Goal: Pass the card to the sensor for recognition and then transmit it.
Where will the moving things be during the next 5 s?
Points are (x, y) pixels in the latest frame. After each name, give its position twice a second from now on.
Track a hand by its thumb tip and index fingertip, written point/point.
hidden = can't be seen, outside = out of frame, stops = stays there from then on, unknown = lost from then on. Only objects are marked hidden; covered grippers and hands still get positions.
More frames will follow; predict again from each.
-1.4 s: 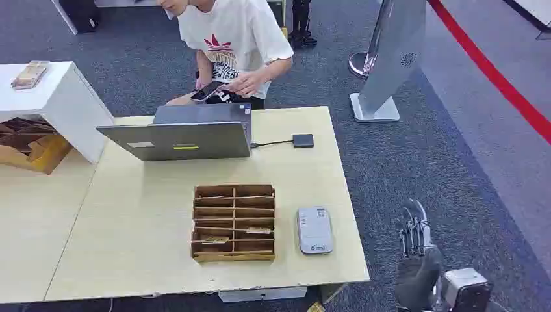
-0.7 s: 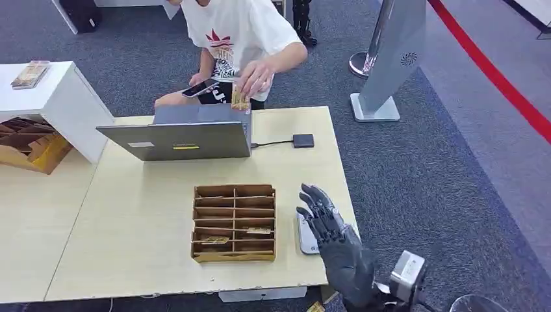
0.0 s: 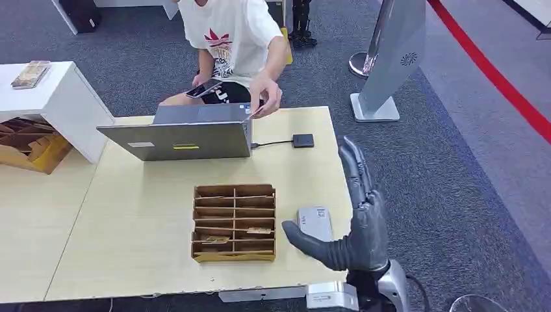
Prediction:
yellow patterned card: (257, 111) (267, 117) (278, 123) (289, 129) (300, 134) (304, 137) (299, 141) (299, 162) (306, 193) (308, 211) (310, 212)
five-fingered robot hand: (285, 224)/(341, 147) (289, 194)/(322, 127) (292, 164)/(302, 108) (296, 140)/(288, 97) (300, 140)/(294, 118) (305, 140)/(300, 129) (309, 144)/(309, 133) (313, 165)/(317, 153) (318, 195)/(322, 183) (320, 210)/(324, 199) (320, 209)/(325, 197)
human hand on the right: (254, 111)/(261, 112) (264, 113)/(271, 115) (275, 114)/(282, 118) (285, 116)/(292, 121) (292, 121)/(301, 125) (257, 111)/(262, 115) (226, 103)/(228, 110) (219, 98)/(219, 106) (211, 90)/(211, 97) (213, 89)/(214, 97) (220, 94)/(222, 106)

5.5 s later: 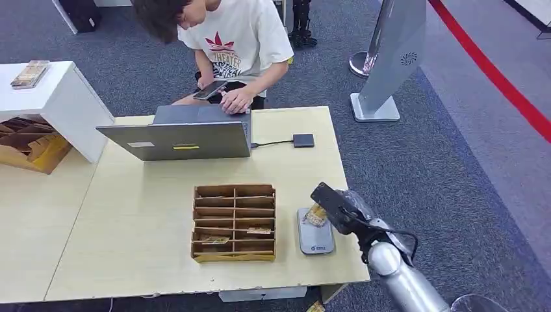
yellow patterned card: (318, 214) (321, 221) (312, 228) stops
five-fingered robot hand: (325, 208)/(331, 196) (326, 214)/(333, 202) (317, 219)/(323, 206) stops

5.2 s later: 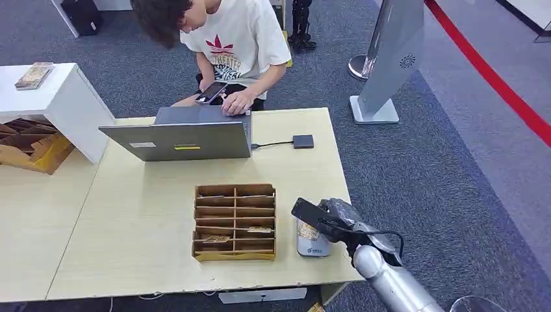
yellow patterned card: (309, 228) (310, 228) (311, 228) (312, 222) (318, 188) (304, 150) (278, 114) (258, 87) (262, 100) (267, 113) (270, 121)
five-fingered robot hand: (315, 218)/(320, 205) (316, 218)/(321, 205) (316, 218)/(321, 205) (319, 214)/(324, 201) (328, 186)/(332, 174) (316, 150)/(320, 138) (290, 111)/(295, 97) (266, 85)/(274, 67) (255, 114)/(269, 79) (244, 144)/(264, 90) (239, 176)/(260, 114)
human hand on the right: (222, 97)/(224, 112) (222, 96)/(224, 112) (222, 96)/(224, 112) (222, 96)/(224, 112) (222, 96)/(223, 111) (229, 99)/(233, 111) (243, 105)/(249, 113) (255, 110)/(264, 114) (262, 107)/(270, 114) (269, 105)/(277, 114) (264, 105)/(271, 114)

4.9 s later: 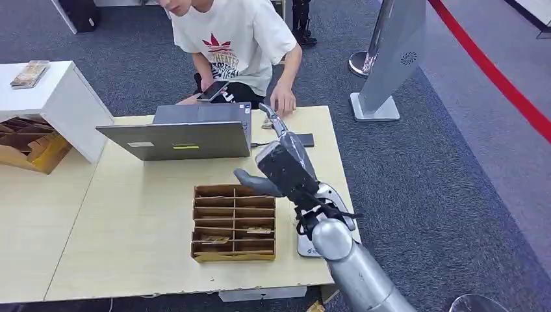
yellow patterned card: (255, 196) (255, 196) (255, 196) (255, 196) (255, 196) (255, 196) (255, 196) (255, 196) (255, 196) (260, 191) (265, 186)
five-fingered robot hand: (236, 172)/(260, 104) (253, 192)/(259, 152) (271, 189)/(267, 182) (271, 192)/(269, 184) (271, 195)/(272, 186) (269, 201)/(270, 186) (263, 205)/(263, 185) (256, 207)/(255, 184) (257, 205)/(256, 185) (263, 196)/(262, 183) (267, 190)/(265, 180)
human hand on the right: (272, 106)/(280, 116) (232, 99)/(236, 107) (217, 97)/(218, 110) (216, 99)/(217, 111) (214, 101)/(215, 113) (214, 102)/(216, 114) (220, 100)/(224, 111) stops

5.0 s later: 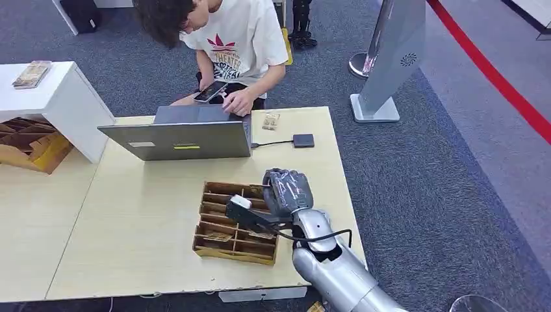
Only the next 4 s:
yellow patterned card: (265, 186) (265, 174) (277, 155) (278, 136) (266, 121) (258, 110) (256, 104) (265, 117) (270, 125)
five-fingered robot hand: (267, 190)/(265, 180) (269, 177)/(267, 168) (290, 160)/(290, 150) (295, 141)/(296, 131) (281, 123)/(282, 113) (271, 112)/(267, 99) (268, 110)/(253, 91) (251, 145)/(236, 126) (241, 166)/(226, 147)
human hand on the right: (223, 103)/(226, 112) (223, 103)/(225, 112) (222, 103)/(225, 112) (229, 101)/(235, 109) (242, 97)/(251, 105) (250, 96)/(260, 104) (252, 101)/(259, 111) (259, 115)/(265, 120) (263, 123)/(269, 126)

